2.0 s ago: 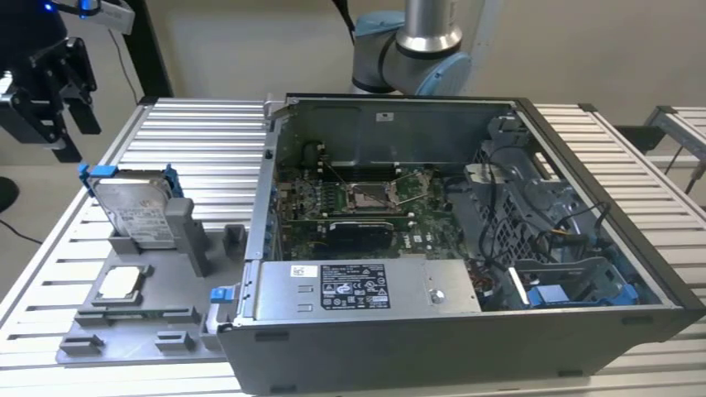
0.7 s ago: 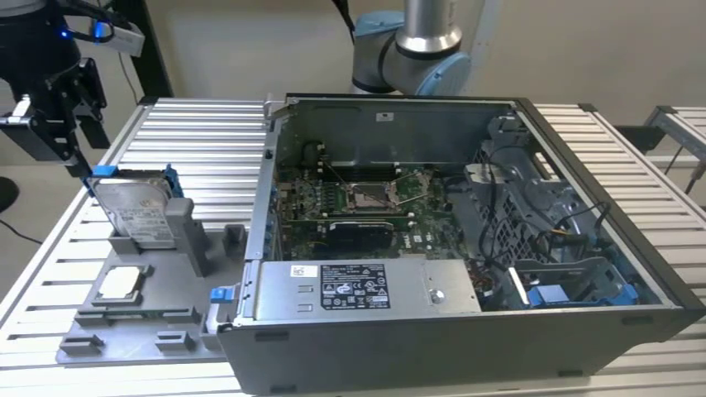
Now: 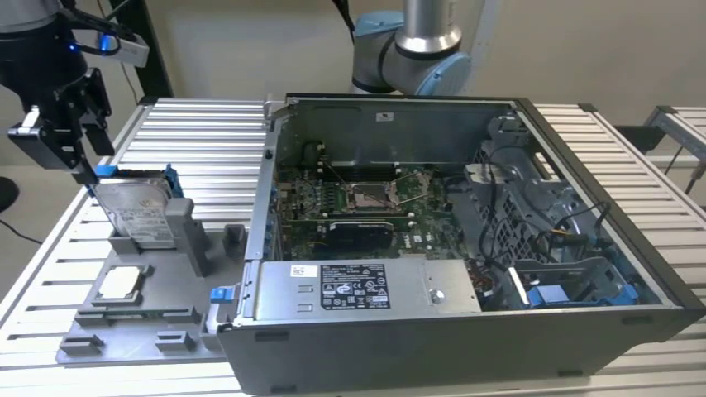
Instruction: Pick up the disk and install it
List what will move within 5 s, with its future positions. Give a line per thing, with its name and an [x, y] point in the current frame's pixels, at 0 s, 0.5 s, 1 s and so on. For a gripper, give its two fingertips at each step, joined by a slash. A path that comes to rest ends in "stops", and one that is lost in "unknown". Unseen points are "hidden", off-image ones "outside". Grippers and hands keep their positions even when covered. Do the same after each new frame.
gripper: [109, 141]/[82, 186] [112, 146]/[86, 192] [115, 151]/[90, 197] [118, 156]/[94, 202] [120, 161]/[97, 207] [123, 166]/[101, 211] [125, 169]/[103, 215] stops

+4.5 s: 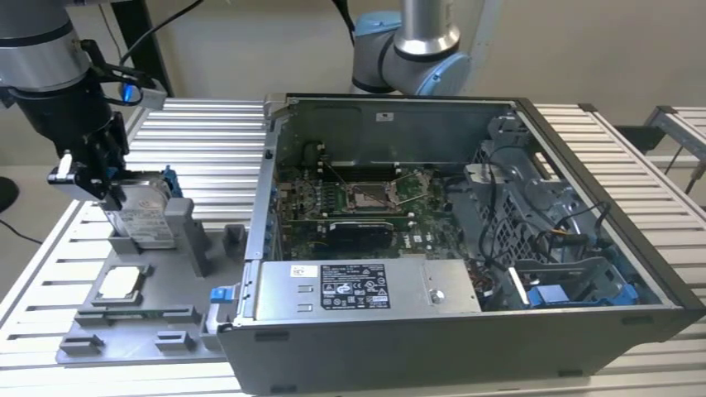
gripper: [128, 172]/[106, 217] [128, 172]/[107, 217] [122, 200]/[122, 200] stops

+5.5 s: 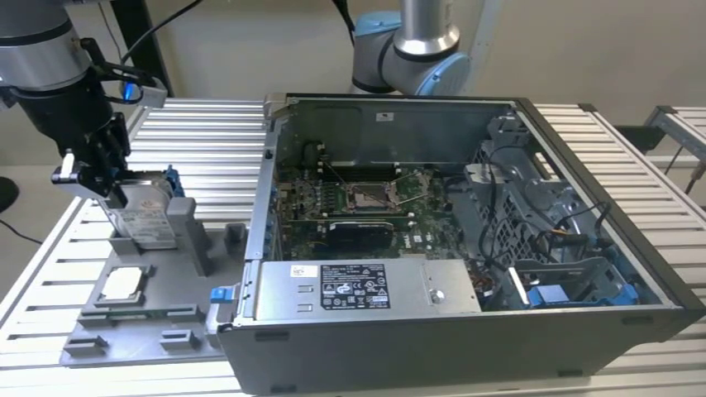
hard disk in blue caddy: [141, 208] [141, 208] [141, 207] [140, 205] [139, 203] [139, 202] [138, 200] [136, 196] [134, 191] [133, 187] [130, 183]
gripper: [124, 199]/[124, 199] [124, 199]/[124, 199] [124, 198]/[124, 198] [123, 195]/[123, 195] [122, 194]/[122, 194] [121, 193]/[121, 193] [120, 190]/[120, 190] [117, 185]/[117, 185] [115, 181]/[115, 181] [112, 176]/[112, 176] [109, 171]/[109, 171]

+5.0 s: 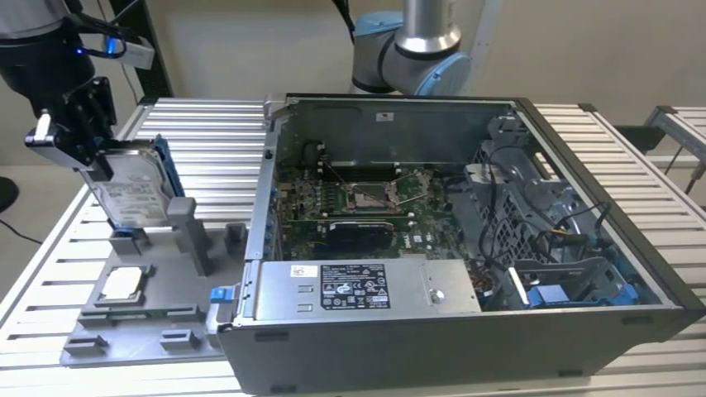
hard disk in blue caddy: [130, 183] [129, 179] [127, 176] [126, 172] [125, 169] [124, 167] [122, 164] [121, 162] [121, 159] stops
gripper: [109, 171]/[109, 171] [107, 167]/[107, 167] [104, 162]/[104, 162] [103, 159]/[103, 159] [101, 156]/[101, 156] [99, 153]/[99, 153] [98, 150]/[98, 150] [95, 146]/[95, 146] [94, 143]/[94, 143] stops

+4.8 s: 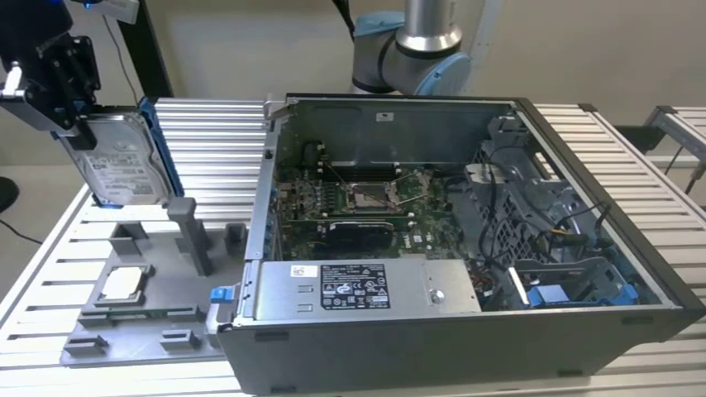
hard disk in blue caddy: [119, 156] [118, 153] [117, 149] [114, 143] [112, 137] [109, 131] [105, 124] [101, 117] [97, 109] [93, 100] [88, 91]
gripper: [93, 140]/[93, 140] [91, 138]/[91, 138] [88, 133]/[88, 133] [84, 127]/[84, 127] [81, 120]/[81, 120] [76, 112]/[76, 112] [73, 106]/[73, 106] [68, 97]/[68, 97] [62, 88]/[62, 88] [57, 78]/[57, 78] [51, 68]/[51, 68]

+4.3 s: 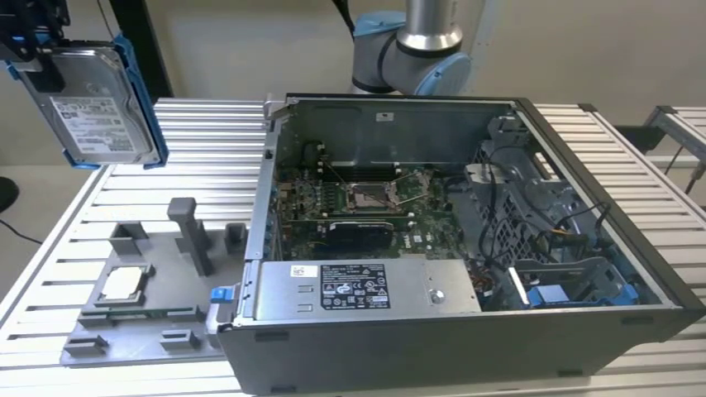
hard disk in blue caddy: [95, 104] [90, 95] [85, 86] [80, 77] [75, 68] [76, 66] [79, 66] [82, 66] [92, 66] [104, 66] [117, 67]
gripper: [59, 82]/[59, 82] [53, 72]/[53, 72] [47, 62]/[47, 62] [41, 51]/[41, 51] [35, 41]/[35, 41] [35, 41]/[35, 41] [35, 41]/[35, 41] [42, 41]/[42, 41] [55, 41]/[55, 41] [70, 42]/[70, 42] [86, 42]/[86, 42]

